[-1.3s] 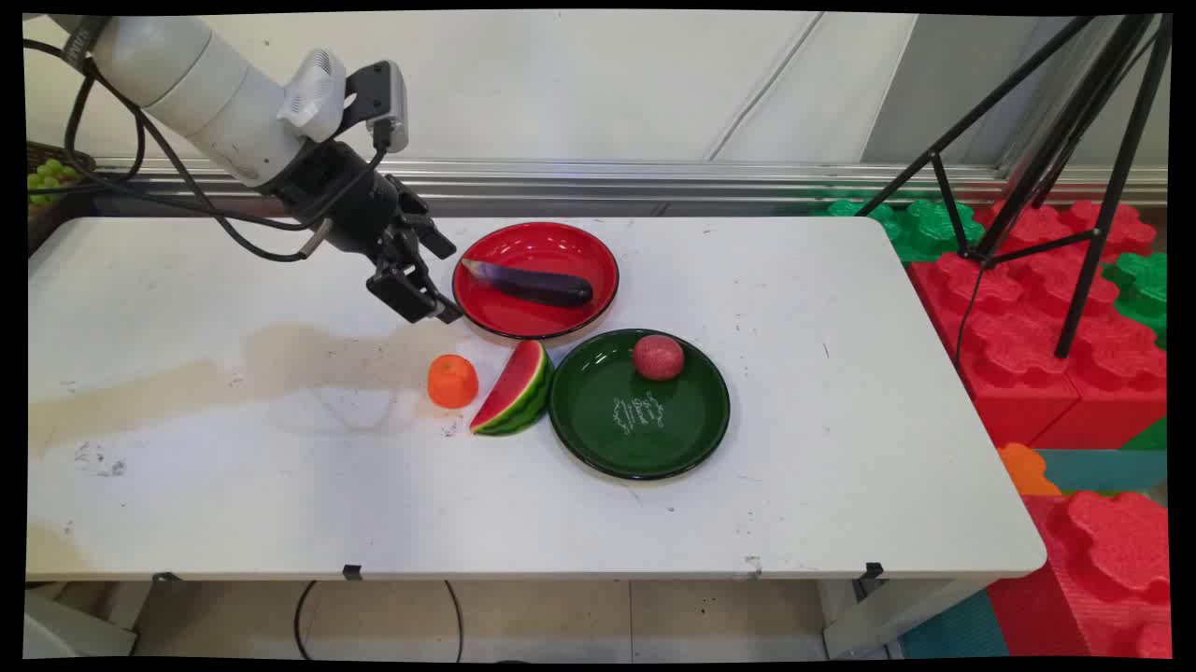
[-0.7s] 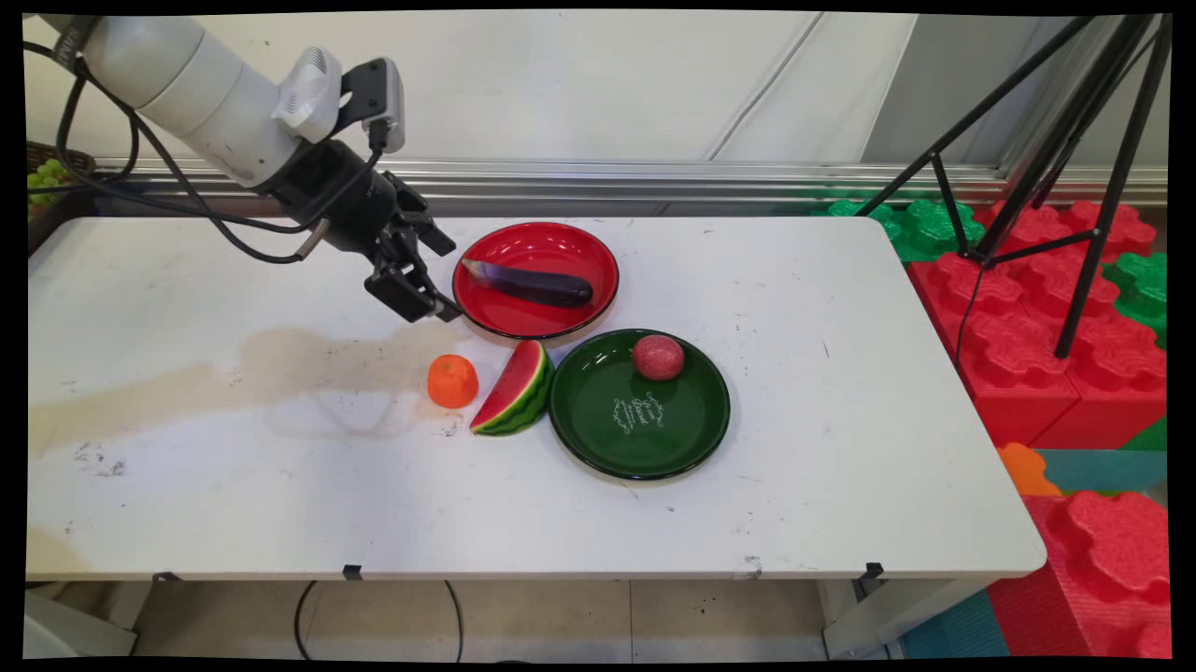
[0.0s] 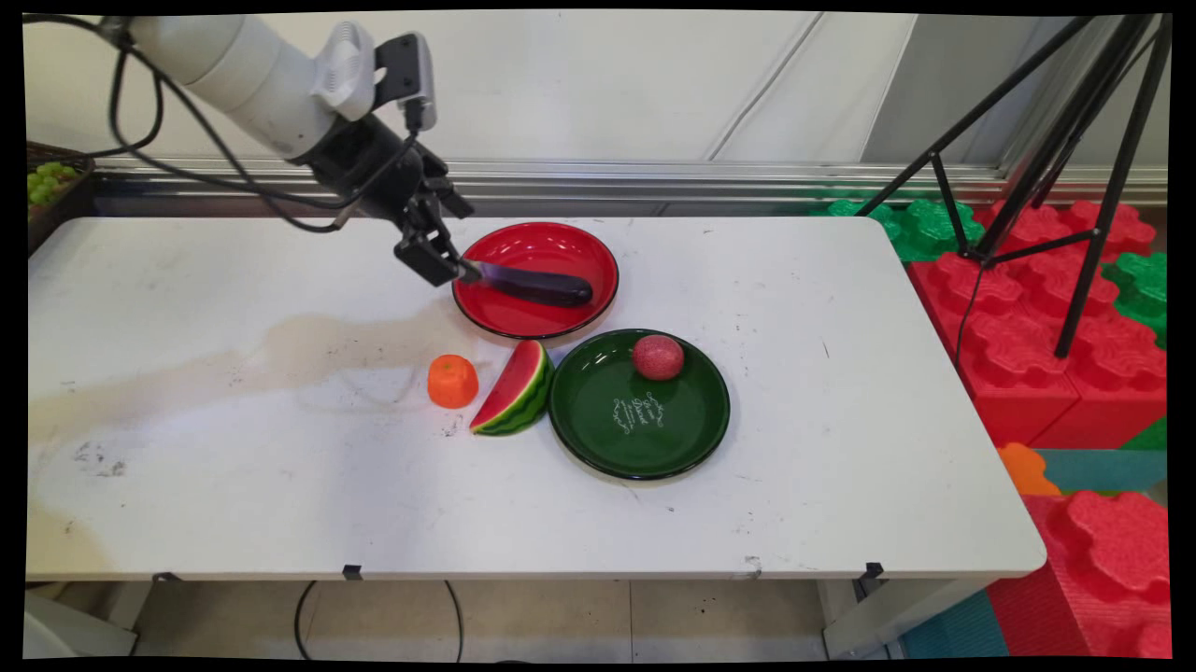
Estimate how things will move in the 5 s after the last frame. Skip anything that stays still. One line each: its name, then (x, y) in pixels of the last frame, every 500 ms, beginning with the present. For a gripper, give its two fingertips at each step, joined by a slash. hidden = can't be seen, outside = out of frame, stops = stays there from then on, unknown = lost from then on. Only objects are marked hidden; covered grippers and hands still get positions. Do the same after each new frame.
purple eggplant: (533, 286) (533, 286) (533, 286) (533, 286) (533, 286) (531, 274) (529, 263) (489, 231) (442, 222) (388, 253) (365, 292)
robot gripper: (473, 278)/(467, 213) (497, 259)/(492, 197) (514, 271)/(512, 211) (514, 290)/(516, 233) (516, 301)/(523, 256) (519, 285)/(523, 252) (521, 269)/(523, 248) (483, 237)/(481, 219) (437, 230)/(433, 213) (388, 263)/(382, 244) (369, 304)/(363, 284)

